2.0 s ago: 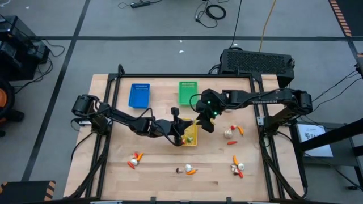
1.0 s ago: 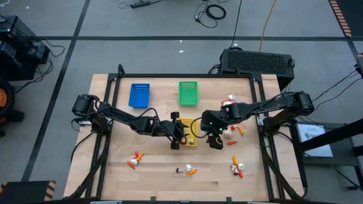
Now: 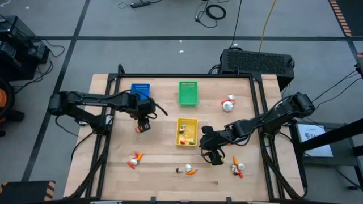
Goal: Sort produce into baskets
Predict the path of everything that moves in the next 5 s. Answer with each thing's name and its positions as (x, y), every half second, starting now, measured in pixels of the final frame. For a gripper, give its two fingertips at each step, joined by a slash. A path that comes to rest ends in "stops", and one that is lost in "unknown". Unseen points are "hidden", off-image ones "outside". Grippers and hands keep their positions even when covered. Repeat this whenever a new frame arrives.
light green mushroom: hidden hidden hidden hidden hidden hidden (153, 129) (175, 129) (184, 131) (186, 129) (188, 129)
robot's left gripper: (144, 116)/(146, 122) (145, 117)/(147, 123) (145, 115)/(147, 121) (145, 117)/(147, 123) (146, 117)/(147, 123) (145, 118)/(146, 122) (153, 121)/(154, 125) (181, 130)/(180, 134) (187, 129)/(187, 134) (187, 125)/(187, 132) (170, 133)/(170, 140)

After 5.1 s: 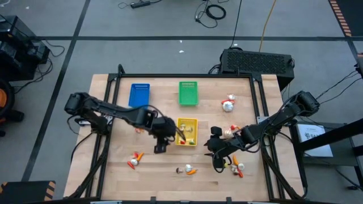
dark brown mushroom: (179, 171) hidden hidden hidden hidden hidden hidden hidden hidden hidden (185, 134)
robot's left gripper: (170, 138)/(170, 145) (178, 163)/(176, 170) (183, 168)/(179, 177) (184, 167)/(179, 178) (181, 165)/(178, 176) (181, 167)/(178, 174) (182, 164)/(180, 168) (188, 134)/(187, 138) (188, 130)/(188, 136) (178, 131)/(178, 138) (142, 139)/(144, 147)
robot's right gripper: (205, 154)/(204, 146) (204, 157)/(204, 149) (206, 165)/(206, 157) stops

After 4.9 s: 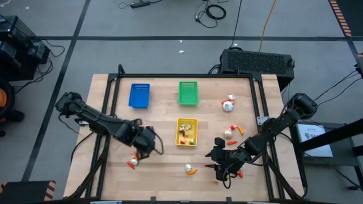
robot's left gripper: (145, 137)/(147, 144) (133, 128)/(135, 135) (136, 123)/(137, 130) (135, 126)/(137, 133) (137, 127)/(138, 132) (141, 131)/(141, 134) (177, 132)/(177, 135) (189, 130)/(189, 135) (188, 129)/(188, 135) (163, 151)/(163, 157) (138, 150)/(141, 157)

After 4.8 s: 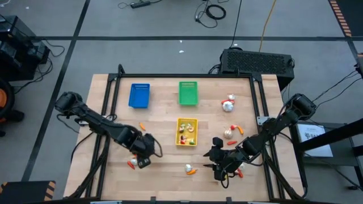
orange chili pepper: hidden hidden hidden hidden hidden (198, 187) (222, 198) stops
robot's left gripper: (144, 151)/(146, 157) (136, 150)/(138, 157) (134, 152)/(137, 158) (135, 152)/(138, 158) (135, 152)/(137, 158) (132, 150)/(134, 156) (132, 150)/(135, 156) (133, 152)/(135, 158) (132, 153)/(134, 156) (144, 147)/(145, 150) (184, 131)/(185, 134)

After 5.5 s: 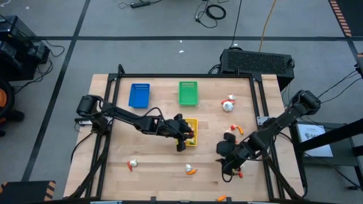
brown-capped mushroom: (236, 172) hidden hidden hidden hidden (236, 172) (236, 172) (240, 182) (237, 183) stops
robot's left gripper: (194, 133)/(194, 136) (193, 129)/(193, 134) (200, 136)/(200, 143) (224, 163)/(222, 171) (237, 165)/(235, 171) (237, 163)/(235, 170) (235, 164)/(233, 171) stops
robot's right gripper: (217, 160)/(218, 152) (233, 164)/(235, 157) (234, 166)/(237, 159) (243, 173)/(246, 166) (253, 176)/(257, 170) (253, 174)/(257, 168) stops

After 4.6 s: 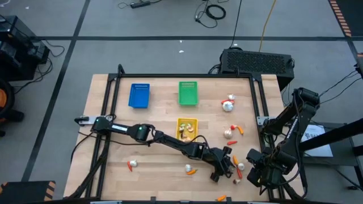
robot's right gripper: (252, 173)/(256, 166) (252, 172)/(256, 166) (252, 172)/(256, 166) (252, 171)/(256, 165) (247, 170)/(251, 164) (243, 173)/(244, 173) (240, 171)/(240, 171) (240, 171)/(240, 171) (235, 167)/(235, 167) (231, 165)/(231, 165) (232, 166)/(232, 166)

